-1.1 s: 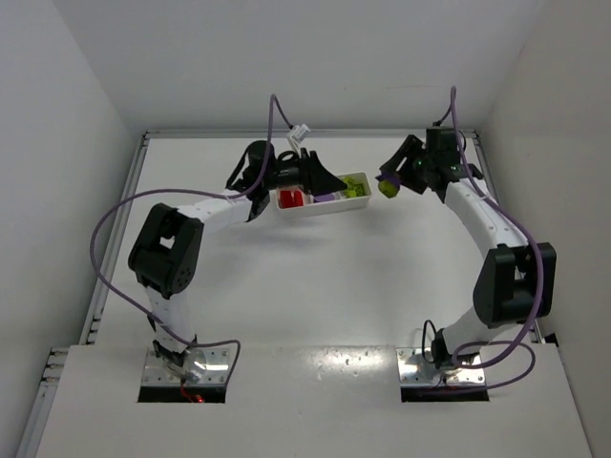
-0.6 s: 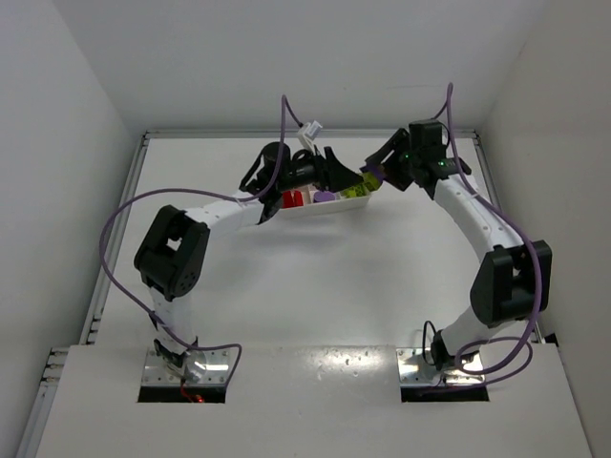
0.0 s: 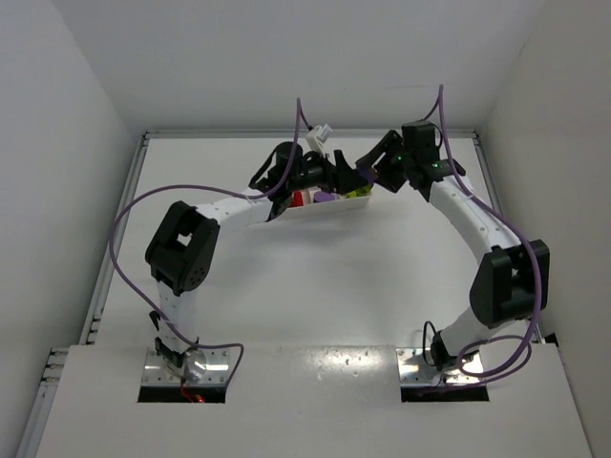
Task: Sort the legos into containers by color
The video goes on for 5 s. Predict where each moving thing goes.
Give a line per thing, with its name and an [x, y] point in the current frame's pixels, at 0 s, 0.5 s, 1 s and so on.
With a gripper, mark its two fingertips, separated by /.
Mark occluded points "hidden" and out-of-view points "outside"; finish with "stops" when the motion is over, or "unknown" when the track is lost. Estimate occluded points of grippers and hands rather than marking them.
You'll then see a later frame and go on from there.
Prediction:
lime green lego: [361, 182] [359, 192] [325, 186] [273, 168] [265, 174] [266, 175] [267, 176] [281, 187] [297, 204] [300, 210] [298, 218]
rounded purple lego: [365, 175] [361, 183] [325, 176] [270, 157] [262, 163] [263, 164] [264, 165] [280, 176] [298, 193] [306, 196] [323, 186]
small purple lego: [369, 171] [374, 165] hidden hidden hidden hidden [326, 191] [326, 192] [326, 192] hidden [326, 192]
robot's left gripper: [353, 177]/[368, 181] [358, 179]/[364, 180] [351, 208]/[357, 210] [269, 162]/[276, 162] [260, 168]/[267, 167] [260, 168]/[267, 168] [262, 169]/[269, 168] [282, 181]/[287, 182] [299, 196]/[300, 199] [305, 201]/[305, 204] [302, 214]/[303, 217]
robot's right gripper: [359, 163]/[374, 178] [358, 160]/[373, 175] [379, 152]/[394, 165] [334, 176]/[352, 178] [317, 178]/[335, 178] [317, 185]/[335, 185] [309, 181]/[335, 181] [299, 169]/[314, 162] [302, 195]/[305, 187] [305, 196]/[305, 195] [333, 181]/[335, 180]

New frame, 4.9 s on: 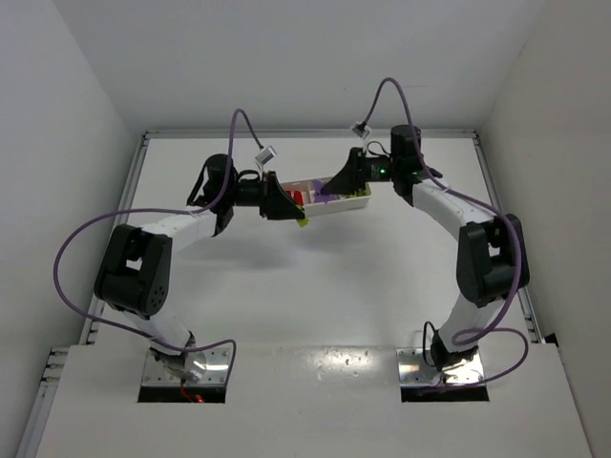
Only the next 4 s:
lime green lego: [301, 219] [291, 215] [288, 208] [294, 202] [315, 196] [347, 192] [357, 190] [363, 188] [363, 187]
rounded purple lego: [321, 188] [330, 178] [332, 184] [326, 188] stops
robot's left gripper: [304, 211]/[305, 214] [292, 208]/[295, 211] [287, 199]/[291, 202] [288, 196]/[292, 199] [315, 185]/[320, 188] [347, 185]/[353, 189] [357, 180]/[363, 183] [355, 180]/[370, 190] [319, 122]/[347, 139]
robot's right gripper: [322, 189]/[324, 187] [333, 177]/[338, 176] [333, 184]/[338, 182] [322, 190]/[334, 185] [341, 164]/[362, 157] [394, 166]/[421, 163] [408, 173]/[437, 170] [408, 176]/[437, 174] [409, 192]/[436, 189]

